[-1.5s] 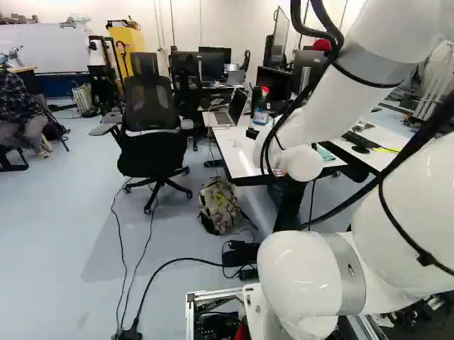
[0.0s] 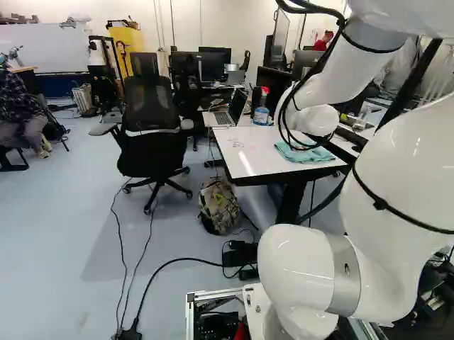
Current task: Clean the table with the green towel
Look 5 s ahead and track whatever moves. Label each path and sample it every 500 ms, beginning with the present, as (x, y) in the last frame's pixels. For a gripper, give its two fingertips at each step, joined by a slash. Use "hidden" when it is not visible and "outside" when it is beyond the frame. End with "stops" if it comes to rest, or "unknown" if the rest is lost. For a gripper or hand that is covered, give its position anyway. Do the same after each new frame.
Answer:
robot's right gripper: (278, 118)/(308, 122) (281, 122)/(311, 126) (282, 127)/(311, 131) (282, 130)/(311, 134) (283, 133)/(312, 137) (285, 137)/(313, 142) (286, 143)/(313, 148) (286, 144)/(312, 148) (294, 147)/(302, 149) (298, 147)/(299, 147) (300, 141)/(300, 141)

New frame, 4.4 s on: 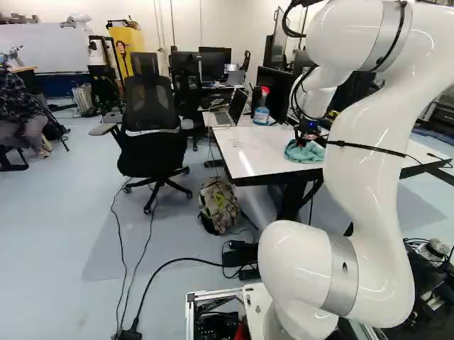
green towel: (306, 152) (305, 150) (302, 147) (296, 144) (287, 143) (276, 142) (269, 141) (266, 143) (264, 147) (264, 150) (264, 151)
robot's right gripper: (298, 148)/(298, 148) (299, 142)/(300, 142) (301, 136)/(301, 136) (295, 130)/(296, 130) (285, 129)/(286, 129) (275, 128)/(275, 129) (264, 127)/(265, 127) (263, 130)/(264, 130) (262, 136)/(263, 137) (261, 143)/(262, 143) (261, 144)/(262, 144)

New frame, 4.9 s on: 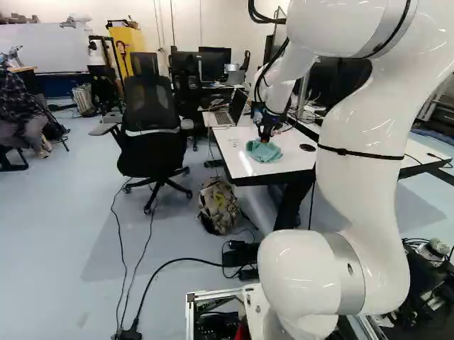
green towel: (264, 151) (264, 152) (266, 154) (266, 154) (262, 154) (255, 151) (248, 147) (246, 147) (243, 146) (249, 148) (255, 149)
robot's right gripper: (261, 144)/(262, 144) (262, 146)/(262, 146) (262, 149)/(263, 150) (262, 150)/(263, 150) (258, 149)/(258, 149) (249, 145)/(250, 145) (241, 141)/(242, 141) (233, 138)/(234, 138) (234, 141)/(235, 141) (241, 144)/(241, 144) (251, 146)/(252, 146)

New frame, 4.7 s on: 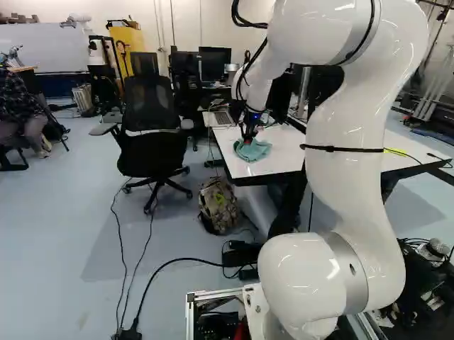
green towel: (252, 149) (256, 149) (261, 148) (253, 145) (244, 143) (239, 142) (238, 146) (243, 149) (250, 153) (260, 156) (267, 159)
robot's right gripper: (245, 145)/(246, 145) (255, 146)/(256, 146) (253, 143)/(254, 143) (244, 140)/(245, 140) (235, 137)/(236, 137) (228, 138)/(229, 137) (228, 142)/(229, 142) (232, 146)/(233, 146) (241, 150)/(242, 150) (252, 152)/(253, 152) (261, 150)/(262, 150)

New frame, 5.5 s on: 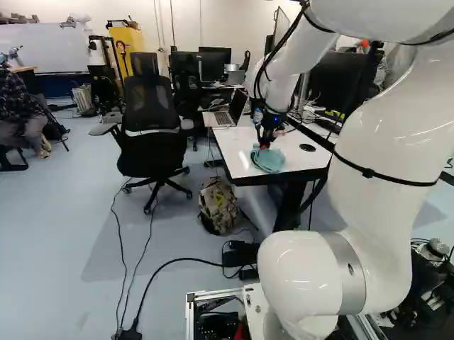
green towel: (267, 159) (262, 154) (254, 147) (247, 141) (242, 138) (240, 137) (240, 139) stops
robot's right gripper: (261, 150)/(262, 150) (257, 141)/(258, 141) (249, 133)/(250, 133) (241, 129)/(242, 129) (236, 125)/(237, 125) (237, 124)/(238, 124) (237, 131)/(238, 130) (237, 136)/(237, 136) stops

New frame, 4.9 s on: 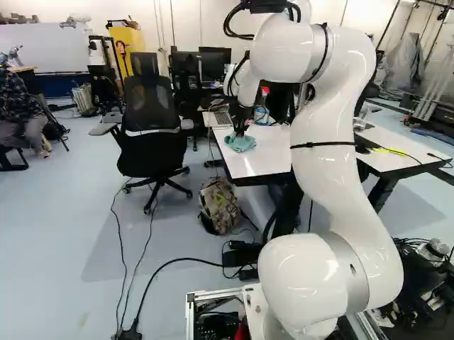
green towel: (240, 142) (235, 141) (232, 139) (232, 138) (240, 141) (249, 143) (255, 147) (260, 149) (261, 148) (264, 150) (263, 154)
robot's right gripper: (237, 139)/(238, 139) (232, 138)/(233, 138) (224, 136)/(225, 135) (229, 134)/(230, 134) (238, 136)/(239, 136) (246, 139)/(247, 139) (253, 143)/(253, 143) (258, 143)/(258, 143) (260, 138)/(261, 138) (263, 139)/(264, 139) (261, 142)/(262, 142)

